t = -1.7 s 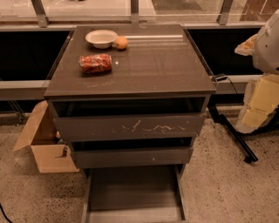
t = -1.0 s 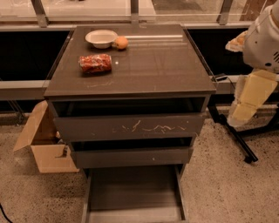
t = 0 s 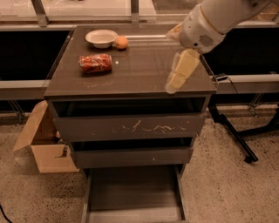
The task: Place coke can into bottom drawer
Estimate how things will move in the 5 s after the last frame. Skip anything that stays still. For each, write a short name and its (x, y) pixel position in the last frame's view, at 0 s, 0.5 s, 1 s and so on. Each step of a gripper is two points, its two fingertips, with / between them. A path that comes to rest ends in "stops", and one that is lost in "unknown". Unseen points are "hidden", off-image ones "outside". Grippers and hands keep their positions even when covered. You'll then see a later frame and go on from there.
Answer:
robot gripper with yellow fingers: (170, 91)/(167, 36) (158, 88)/(157, 37) (148, 84)/(148, 36) (138, 77)/(139, 33) (128, 71)/(130, 30) (118, 71)/(122, 30) (108, 71)/(114, 30) (99, 76)/(104, 36) (95, 78)/(99, 42) (92, 78)/(96, 47) (90, 72)/(93, 47)

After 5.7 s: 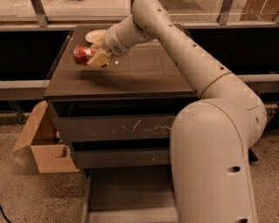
red coke can: (90, 57) (88, 54) (86, 51) (83, 62) (81, 93) (83, 103) (91, 121) (102, 144) (116, 160) (133, 170) (142, 176)
robot gripper with yellow fingers: (88, 64)/(90, 48) (87, 63)/(89, 44) (85, 63)/(87, 40) (81, 75)/(85, 50) (78, 105)/(83, 82) (81, 114)/(85, 91) (90, 133)/(93, 109) (101, 155)/(104, 132) (115, 170)/(118, 149) (131, 179)/(134, 160) (140, 185)/(144, 167)

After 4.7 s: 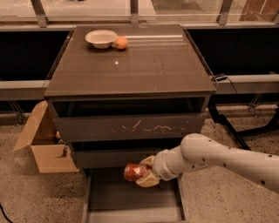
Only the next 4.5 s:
red coke can: (138, 173) (143, 177) (146, 179) (151, 183) (159, 187) (161, 187) (163, 188) (163, 189) (162, 191) (162, 192)
robot gripper with yellow fingers: (137, 183)/(140, 164) (142, 186)/(145, 168) (144, 187)/(147, 170) (150, 191)/(154, 176) (158, 194)/(162, 179) (160, 194)/(164, 181) (162, 194)/(166, 182) (163, 196)/(165, 180) (163, 199)/(164, 178) (164, 200)/(164, 176)

